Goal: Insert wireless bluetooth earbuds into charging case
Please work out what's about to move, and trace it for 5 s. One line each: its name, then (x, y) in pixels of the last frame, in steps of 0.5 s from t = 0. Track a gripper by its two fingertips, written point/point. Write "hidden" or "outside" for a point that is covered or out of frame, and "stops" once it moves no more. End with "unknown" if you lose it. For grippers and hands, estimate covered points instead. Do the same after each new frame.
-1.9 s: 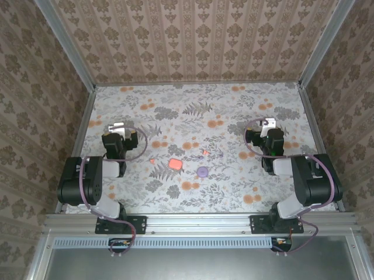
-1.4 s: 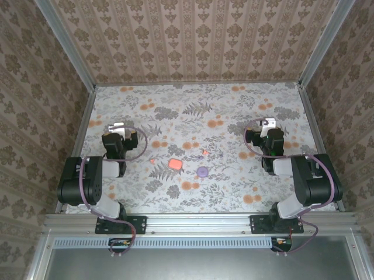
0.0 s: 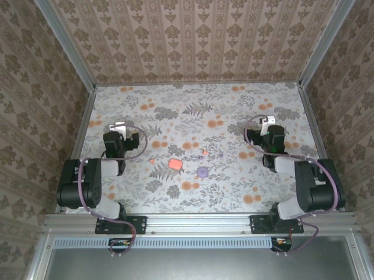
robot's left gripper: (113, 132)/(133, 131) (136, 116)/(154, 120) (155, 151)/(169, 151) (149, 157)/(164, 156) (143, 157)/(158, 155) (141, 157)/(155, 155) (140, 158)/(155, 155) (144, 156)/(156, 154) (161, 144)/(170, 147) (180, 143)/(187, 153) (184, 140)/(191, 150)
robot's right gripper: (248, 127)/(268, 125) (235, 121)/(257, 120) (216, 161)/(235, 162) (202, 170)/(218, 173) (196, 169)/(212, 171) (195, 170)/(211, 172) (195, 170)/(208, 172) (196, 170)/(206, 171) (199, 144)/(207, 146) (194, 135)/(200, 136) (187, 138)/(192, 138)

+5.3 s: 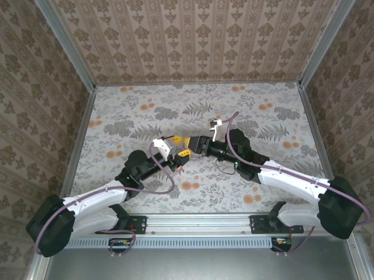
purple round charging case: hidden hidden hidden (186, 140) (190, 142) (195, 144) (199, 145) (203, 149) (204, 153) (201, 155) (201, 155)
robot's left gripper: (184, 139)/(192, 148) (186, 140)/(191, 146) (184, 138)/(188, 141) (186, 138)/(188, 142) (190, 142)/(192, 146) (195, 142)/(196, 147) (199, 145)/(200, 149) (199, 142)/(202, 155) (199, 152)/(201, 166) (200, 156)/(201, 163) (201, 156)/(202, 160)
robot's right gripper: (186, 140)/(190, 140) (184, 141)/(189, 141) (184, 142)/(192, 140) (196, 140)/(203, 130) (203, 148)/(205, 132) (203, 153)/(203, 139) (201, 149)/(201, 142) (205, 149)/(205, 144) (205, 158)/(204, 154) (202, 159)/(202, 153) (205, 161)/(204, 147)

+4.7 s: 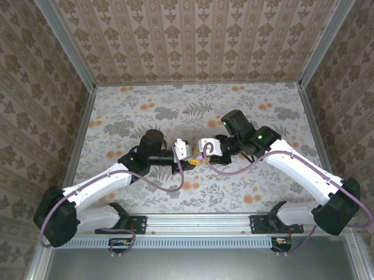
purple round charging case: (200, 156) (202, 155) (205, 153) (204, 155) (203, 156) (202, 156) (201, 156) (201, 155) (201, 154) (199, 151) (189, 144)
robot's left gripper: (200, 156)/(201, 161) (203, 155)/(203, 159) (204, 153)/(204, 157) (203, 151)/(204, 162) (202, 155)/(203, 164) (202, 155)/(203, 163) (202, 155)/(203, 162) (203, 156)/(203, 160) (202, 154)/(203, 158) (201, 155)/(202, 159) (191, 145)/(193, 148)
robot's right gripper: (202, 159)/(201, 154) (210, 156)/(211, 143) (207, 157)/(206, 147) (208, 153)/(207, 149) (205, 157)/(205, 154) (204, 157)/(203, 154) (202, 158)/(202, 154) (202, 159)/(201, 152) (203, 152)/(203, 142) (204, 143)/(206, 132) (207, 131)/(214, 127)

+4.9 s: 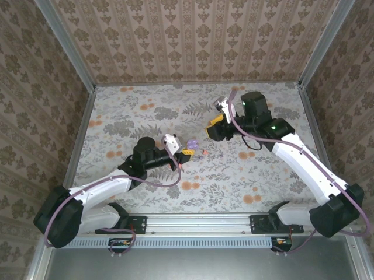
purple round charging case: (192, 145) (181, 140) (170, 137) (162, 138) (161, 138) stops
purple earbud: (200, 157) (200, 157) (200, 157) (200, 157) (200, 157) (200, 158) (199, 158) (197, 157) (196, 156) (195, 159) (194, 162)
robot's left gripper: (193, 147)/(194, 150) (183, 141)/(185, 143) (168, 138)/(171, 140) (163, 139)/(166, 141) (161, 140)/(164, 141) stops
robot's right gripper: (205, 129)/(212, 122) (207, 144)/(216, 146) (201, 155)/(208, 159) (196, 155)/(203, 158) (196, 156)/(201, 158) (197, 157)/(200, 159) (198, 161)/(204, 162) (190, 149)/(196, 151) (190, 155)/(196, 156) (189, 158)/(195, 159) (187, 164)/(193, 165)

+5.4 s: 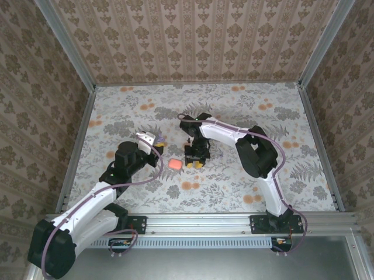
purple earbud: (194, 165) (198, 168) (199, 168) (200, 168) (202, 167) hidden hidden hidden (209, 170) stops
robot's right gripper: (189, 166)/(195, 167) (195, 166)/(202, 170) (195, 167)/(201, 170) (196, 166)/(200, 168) (197, 166)/(201, 166) (201, 162)/(204, 160) (208, 164)/(211, 162) (208, 171)/(212, 167) (204, 163)/(210, 159) (207, 166)/(214, 167) (205, 168)/(212, 170)

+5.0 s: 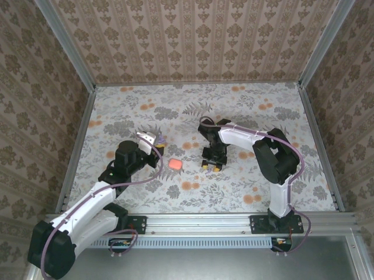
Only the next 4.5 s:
purple round charging case: (160, 140) (161, 140) (165, 143) (178, 154) (186, 156) (192, 153) (194, 149) (195, 147) stops
purple earbud: (209, 170) (210, 170) (212, 171) hidden hidden hidden (197, 147) stops
robot's left gripper: (161, 142)/(163, 144) (161, 143)/(164, 144) (164, 144)/(166, 146) (180, 158)/(182, 160) (188, 159)/(189, 162) (193, 157)/(194, 160) (196, 153)/(197, 155) (198, 151)/(198, 154) stops
robot's right gripper: (206, 168)/(213, 170) (207, 170)/(212, 172) (208, 169)/(211, 170) (208, 149)/(211, 148) (204, 142)/(207, 140) (198, 143)/(200, 140) stops

